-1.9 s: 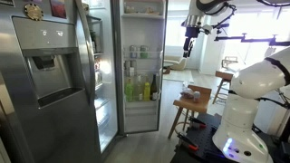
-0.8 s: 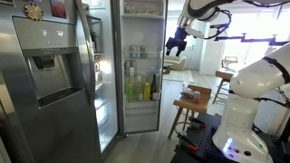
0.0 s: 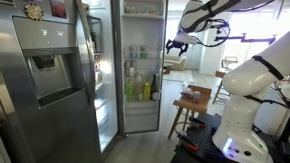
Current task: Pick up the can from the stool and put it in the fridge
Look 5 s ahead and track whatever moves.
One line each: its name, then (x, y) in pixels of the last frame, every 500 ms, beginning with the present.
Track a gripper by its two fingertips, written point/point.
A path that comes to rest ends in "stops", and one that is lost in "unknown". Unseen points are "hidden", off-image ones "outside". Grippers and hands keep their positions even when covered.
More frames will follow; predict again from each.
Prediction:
gripper: (178, 56)/(167, 54) (184, 56)/(173, 54) (187, 59)/(177, 57) (189, 64)/(179, 62) (191, 68)/(182, 66) (194, 72)/(185, 71) (196, 76)/(187, 75) (199, 80)/(191, 78) (201, 82)/(193, 80) stops

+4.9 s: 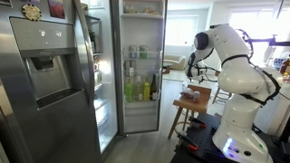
gripper: (200, 83)/(192, 81) (198, 85)/(190, 82) (197, 86)/(189, 84) (198, 87)/(190, 86) (199, 89)/(191, 88) (200, 89)/(192, 90) (203, 90)/(195, 91) (203, 92)/(195, 93) (202, 93)/(194, 93) stops

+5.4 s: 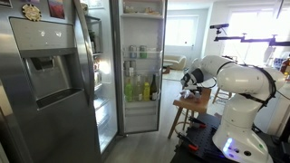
pink and silver can: (198, 96) (197, 96) (196, 93) (196, 91) (197, 88) (199, 85) (200, 84) (200, 84) (200, 84) (194, 85) (188, 82)
gripper: (201, 94)/(195, 94) (201, 94)/(195, 94) (200, 92)/(195, 92) (200, 90)/(194, 89) (201, 87)/(195, 85) (203, 84)/(198, 83) (204, 83)/(198, 81) (205, 84)/(198, 82) (204, 84)/(198, 82) (200, 85)/(194, 83) (189, 80)/(183, 78)

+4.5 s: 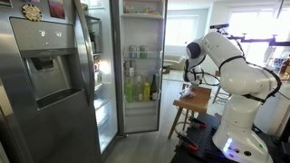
pink and silver can: (193, 86) (187, 82) (182, 78) (180, 74) (176, 68) (170, 60) (163, 52) (159, 46) (156, 42) stops
gripper: (199, 85)/(193, 83) (188, 79)/(182, 78) (188, 76)/(181, 75) (185, 71)/(179, 70) (182, 65)/(175, 64) (177, 57)/(171, 56) (169, 49)/(163, 48) (165, 43)/(158, 41) (162, 38)/(156, 36) stops

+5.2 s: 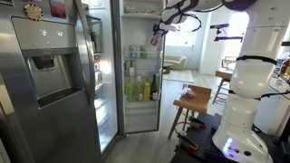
pink and silver can: (155, 40) (154, 41) (153, 42) (152, 42) (153, 43) (154, 45) (154, 48) (154, 49) (154, 50) stops
gripper: (161, 36)/(154, 35) (160, 39)/(153, 39) (158, 38)/(151, 37) (157, 38)/(150, 38) (157, 39)/(151, 40) (158, 41)/(151, 42) (158, 43)/(152, 44) (158, 44)/(152, 45) (158, 46)/(152, 46) (158, 48)/(152, 49) (157, 48)/(151, 49)

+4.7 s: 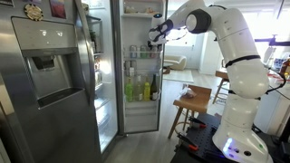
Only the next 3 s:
gripper: (158, 48)/(151, 49) (157, 48)/(150, 49) (158, 46)/(149, 47) (158, 41)/(149, 41) (160, 35)/(151, 35) (162, 32)/(153, 32) (165, 31)/(156, 31)

